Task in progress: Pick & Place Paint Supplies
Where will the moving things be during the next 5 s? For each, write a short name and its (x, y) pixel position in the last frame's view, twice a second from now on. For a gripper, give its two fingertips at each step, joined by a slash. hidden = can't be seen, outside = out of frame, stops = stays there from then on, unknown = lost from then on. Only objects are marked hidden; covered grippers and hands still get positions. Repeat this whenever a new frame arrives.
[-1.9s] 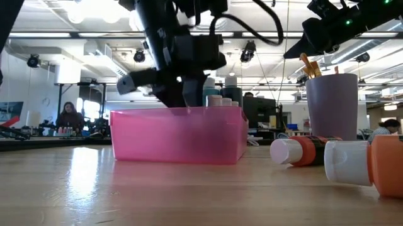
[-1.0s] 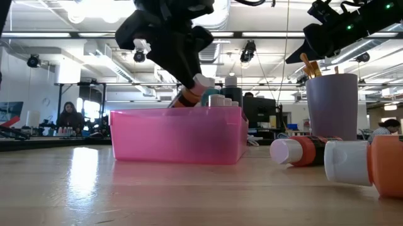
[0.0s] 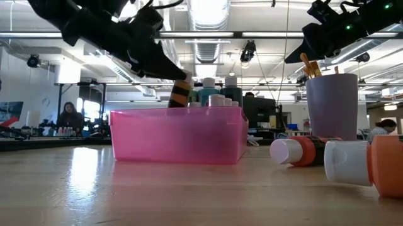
small orange paint bottle with black label: (179, 97) (174, 105) (176, 120) (178, 131) stops
robot's left gripper: (183, 77)/(184, 76) (175, 85)/(179, 82) (177, 98)/(181, 96) (177, 109)/(182, 107) (177, 108)/(182, 107) (175, 102)/(184, 99) (170, 54)/(172, 41) (126, 51)/(125, 37) (38, 97)/(37, 95) (4, 132)/outside outside
robot's right gripper: (285, 62)/(288, 62) (286, 63)/(287, 63) (285, 63)/(287, 63) (285, 64)/(288, 64) (285, 64)/(289, 64) (285, 64)/(288, 64) (284, 60)/(286, 61) (281, 49)/(284, 50) stops

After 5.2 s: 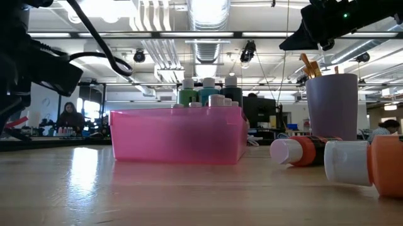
thin black paintbrush: hidden hidden hidden hidden (33, 117) (98, 99) (182, 70) (214, 55) (222, 59) (229, 58) (231, 58)
robot's left gripper: outside outside outside outside (37, 116)/(37, 116) (142, 70)/(142, 70) (209, 14)/(209, 14) (225, 13)/(225, 13) (231, 9)/(231, 9) (236, 9)/(236, 9) (240, 5)/(240, 5)
robot's right gripper: (279, 48)/(282, 49) (280, 48)/(281, 48) (279, 46)/(280, 46) (279, 46)/(281, 47) (279, 45)/(281, 47) (276, 42)/(277, 44) (264, 38)/(263, 40) (239, 37)/(237, 42) (237, 23)/(235, 30) (236, 22)/(234, 28) (235, 17)/(233, 25)

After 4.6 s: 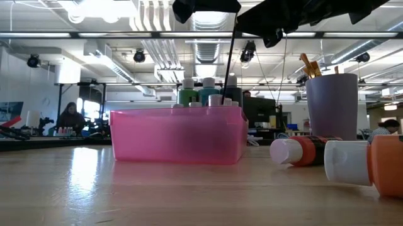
thin black paintbrush: (230, 58) (232, 58) (233, 56) (235, 53) (244, 42) (304, 18) (315, 53) (322, 83) (329, 104) hidden hidden
robot's left gripper: (237, 9)/(237, 9) (240, 7)/(240, 7) (239, 9)/(239, 8) (232, 13)/(238, 5) (193, 15)/(201, 11) (179, 31)/(187, 29) stops
robot's right gripper: (236, 22)/(234, 28) (235, 18)/(233, 25) (234, 22)/(234, 22) (234, 23)/(234, 23) (239, 9)/(239, 9) outside (306, 21)/(306, 21) (309, 53)/(309, 53) (314, 72)/(314, 72) (317, 80)/(317, 81) (315, 70)/(316, 73)

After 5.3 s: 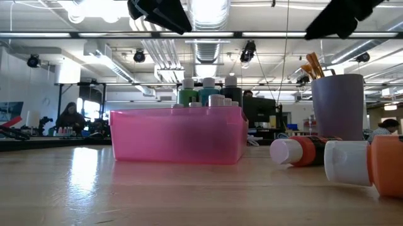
red paint bottle with white cap: (307, 151) (307, 151) (307, 151) (307, 151) (307, 151) (307, 151) (307, 151) (308, 146) (310, 134) (307, 90) (280, 18)
robot's left gripper: (181, 32)/(189, 29) (184, 22)/(189, 18) (179, 26)/(184, 22) (177, 29)/(181, 26) (177, 29)/(181, 26) (176, 29)/(180, 26) (176, 30)/(180, 26) (176, 30)/(180, 26) (176, 30)/(180, 27) (171, 38)/(176, 37) (191, 23)/(198, 19)
robot's right gripper: (307, 36)/(306, 41) outside (314, 65)/(299, 64) (350, 88)/(313, 86) (332, 95)/(302, 93) (335, 113)/(304, 111) (338, 138)/(309, 135) (339, 158)/(316, 153) (341, 138)/(327, 137) (337, 101)/(324, 102) (291, 15)/(282, 22)

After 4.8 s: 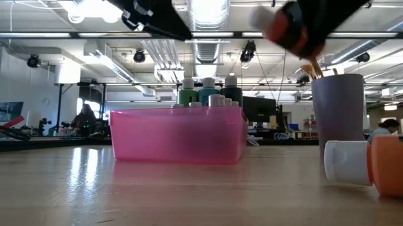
red paint bottle with white cap: (288, 30) (268, 1) (253, 1) (252, 1) (251, 1) (250, 1) (248, 1) (242, 5) (216, 29) (188, 69) (189, 91)
robot's left gripper: (182, 39)/(189, 37) outside outside outside outside outside outside outside outside (190, 41)/(193, 40) (187, 74)/(191, 72)
robot's right gripper: (315, 53)/(304, 58) outside outside outside outside (256, 1)/(249, 6) (255, 1)/(249, 5) (255, 0)/(248, 6) (259, 7)/(250, 15) (255, 22)/(251, 25) (253, 23)/(250, 26)

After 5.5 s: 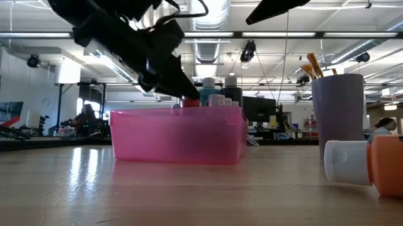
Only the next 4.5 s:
red paint bottle with white cap: (191, 114) (199, 127) stops
robot's left gripper: (193, 96)/(197, 94) (203, 110)/(207, 109) (203, 110)/(209, 110) (207, 100)/(214, 98) (181, 61)/(185, 53) (165, 39)/(168, 30) (158, 51)/(159, 38) (147, 76)/(146, 68) (143, 83)/(137, 84) (149, 85)/(143, 89)
robot's right gripper: (250, 21)/(247, 23) (250, 21)/(247, 23) (250, 22)/(248, 24) (250, 24)/(249, 24) (257, 29)/(255, 30) (326, 27)/(324, 30) outside outside outside outside

